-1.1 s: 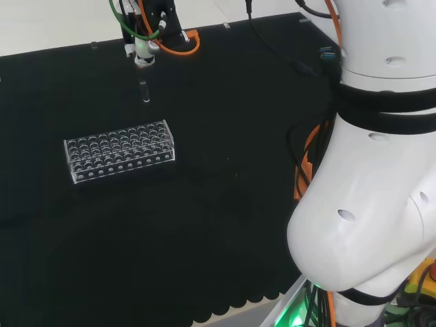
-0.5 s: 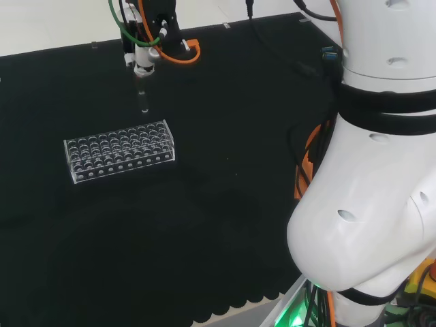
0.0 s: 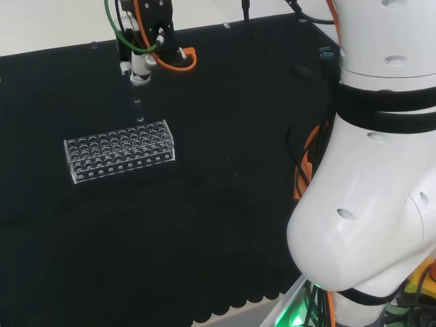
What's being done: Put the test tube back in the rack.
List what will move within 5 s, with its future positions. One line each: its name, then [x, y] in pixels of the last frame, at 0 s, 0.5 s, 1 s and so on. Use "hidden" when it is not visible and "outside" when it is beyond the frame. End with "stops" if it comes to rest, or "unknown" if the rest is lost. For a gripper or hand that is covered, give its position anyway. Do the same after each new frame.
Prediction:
clear test tube: [137, 102] [131, 108] [131, 108] [136, 108] [136, 109] [136, 111] [136, 112] [138, 112] [139, 114] [138, 121] [139, 123]
robot's hand: [138, 71] [133, 78] [131, 79] [136, 79] [136, 80] [135, 82] [136, 83] [138, 82] [139, 84] [137, 90] [135, 95]

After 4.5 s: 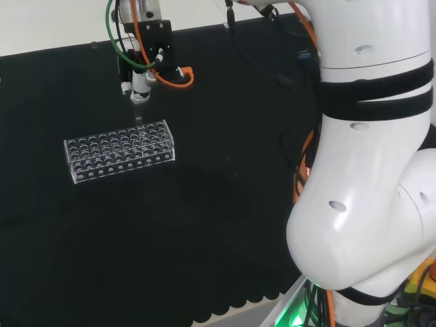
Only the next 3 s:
clear test tube: [138, 121] [139, 123] [140, 126] [141, 128] [139, 132] [138, 136] [136, 139]
robot's hand: [137, 90] [135, 95] [137, 98] [141, 99] [136, 105] [135, 111] [135, 114]

